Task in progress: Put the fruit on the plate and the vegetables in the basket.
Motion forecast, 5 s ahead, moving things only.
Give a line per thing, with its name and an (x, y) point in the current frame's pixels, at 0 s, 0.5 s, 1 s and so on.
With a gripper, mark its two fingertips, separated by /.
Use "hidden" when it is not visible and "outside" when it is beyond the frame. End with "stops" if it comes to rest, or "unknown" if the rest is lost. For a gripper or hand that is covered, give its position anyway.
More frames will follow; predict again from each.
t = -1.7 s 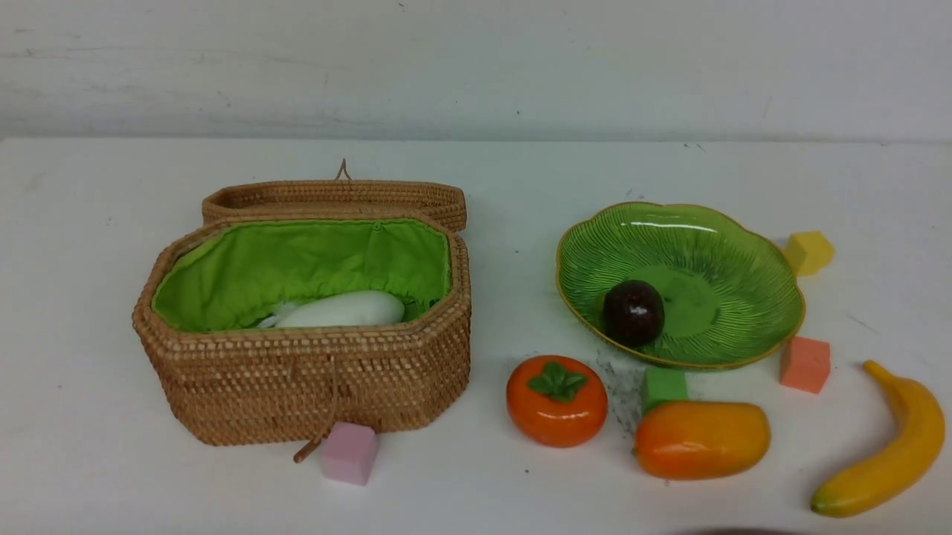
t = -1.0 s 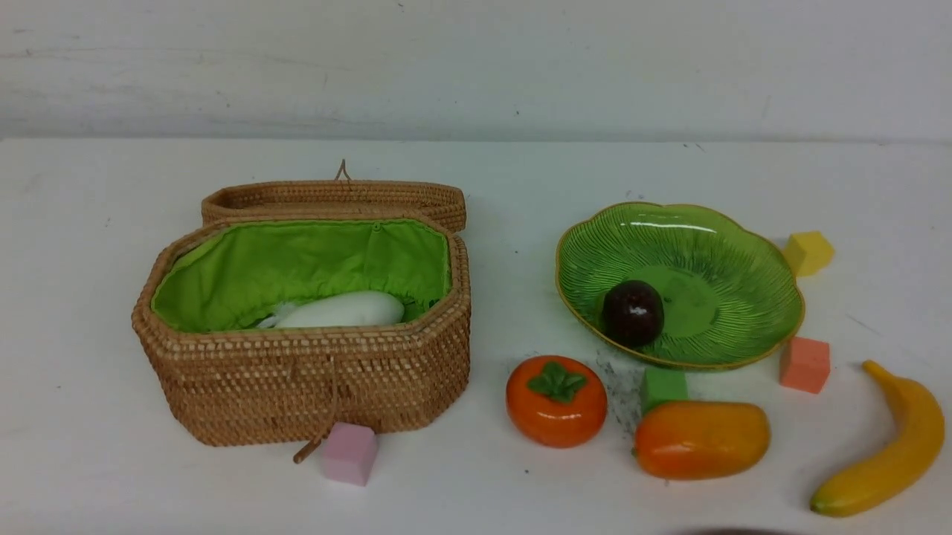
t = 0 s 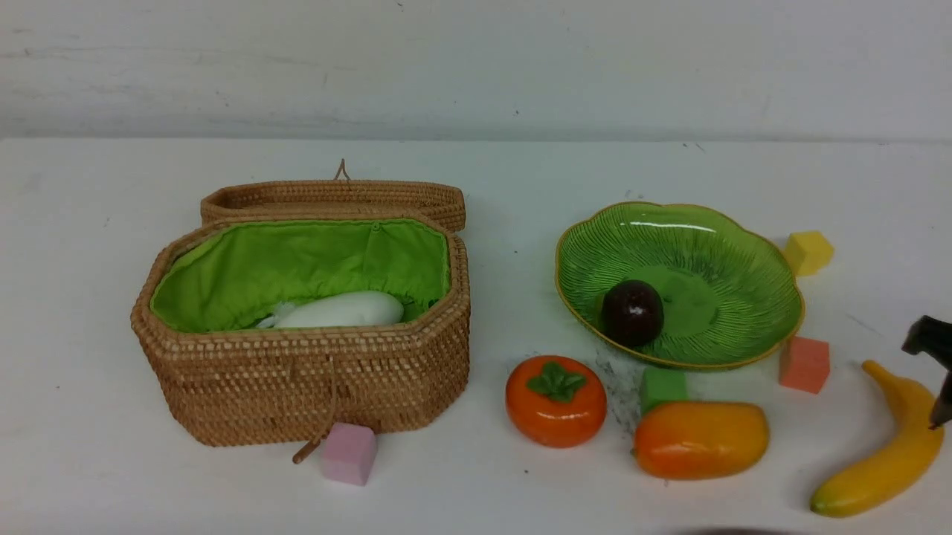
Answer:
yellow banana: (900, 450) (900, 450) (908, 437) (934, 395) (903, 245) (747, 245) (739, 271) (721, 293) stops
robot's right gripper: (943, 413)/outside (919, 431)/outside (887, 449)/(932, 475) (911, 385)/outside (886, 217)/(925, 234) (722, 242)/(755, 249) (724, 272)/(757, 278) (732, 266)/(799, 275) (725, 441)/(749, 394) outside/(767, 496) outside

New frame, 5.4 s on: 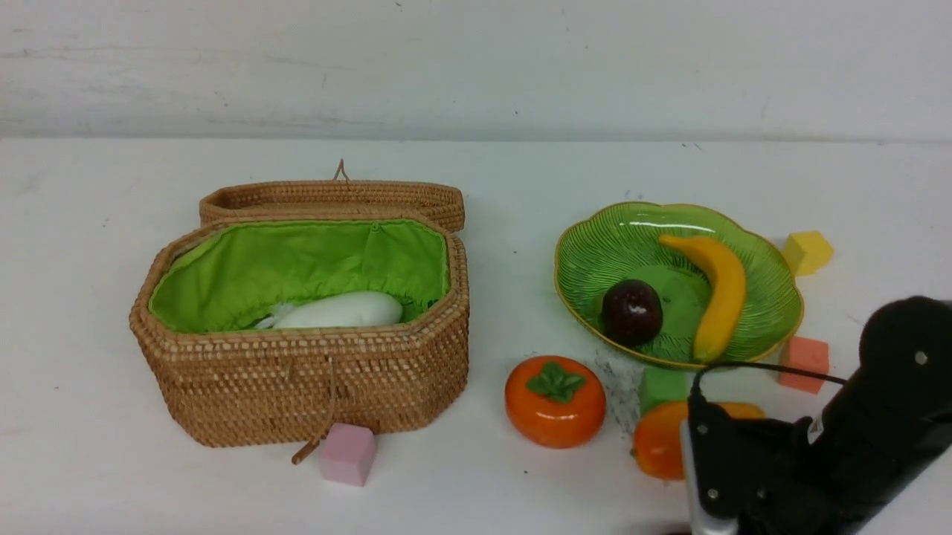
dark purple eggplant: hidden (491, 259) (406, 242) (320, 238) (285, 298) (263, 334) stops
orange persimmon: (556, 401) (556, 401) (556, 401) (556, 401) (556, 401) (556, 401) (556, 401) (556, 401) (549, 407) (546, 419) (545, 378)
robot's right gripper: outside (528, 357)/(535, 309) (325, 211)/(347, 183) (323, 270)/(353, 229) (349, 320)/(371, 280) (489, 232)/(509, 202) (589, 325)/(627, 299) (568, 376)/(616, 366) (543, 396)/(589, 393) (536, 419)/(577, 412) (534, 392)/(572, 383)

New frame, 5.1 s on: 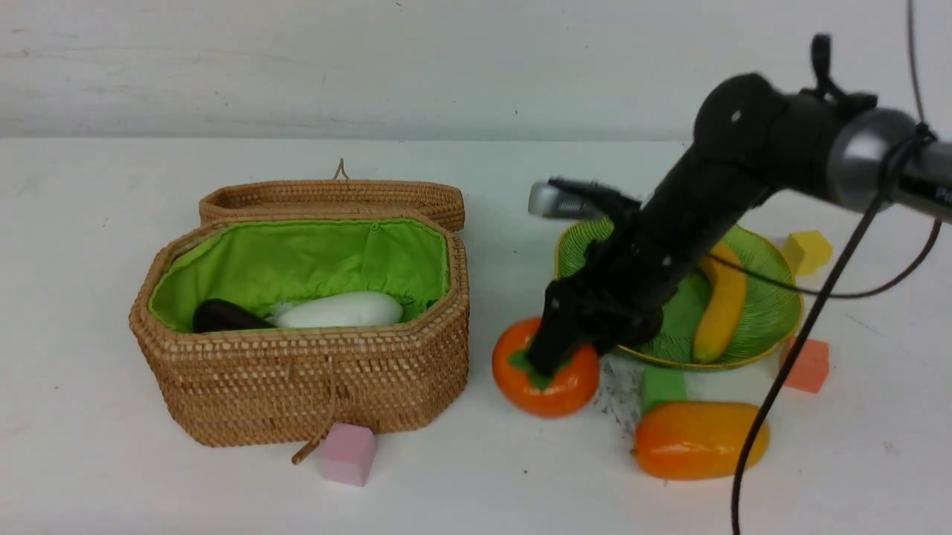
orange persimmon: (544, 367) (619, 181) (607, 238) (616, 244) stops
orange-yellow mango: (702, 440) (702, 440) (702, 440) (702, 440) (702, 440) (701, 439) (699, 439) (699, 433) (704, 409) (700, 252) (695, 269)
robot's right gripper: (537, 365)/(575, 356) (613, 179)/(652, 185) (600, 235)/(637, 242) (596, 244)/(639, 252) (649, 215)/(697, 215) (702, 328)/(727, 293) (725, 456)/(709, 390) (715, 473)/(703, 413) (719, 440)/(715, 377) (669, 260)/(722, 257) (668, 263)/(723, 270)

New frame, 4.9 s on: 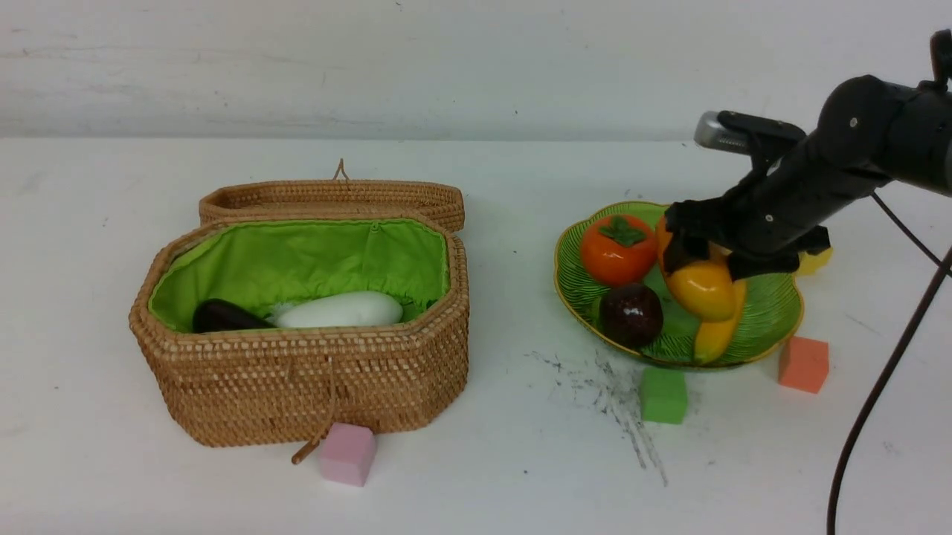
robot's right gripper: (669, 264)/(723, 270) (665, 258)/(728, 267) (770, 180)/(819, 186) outside outside outside outside outside stops

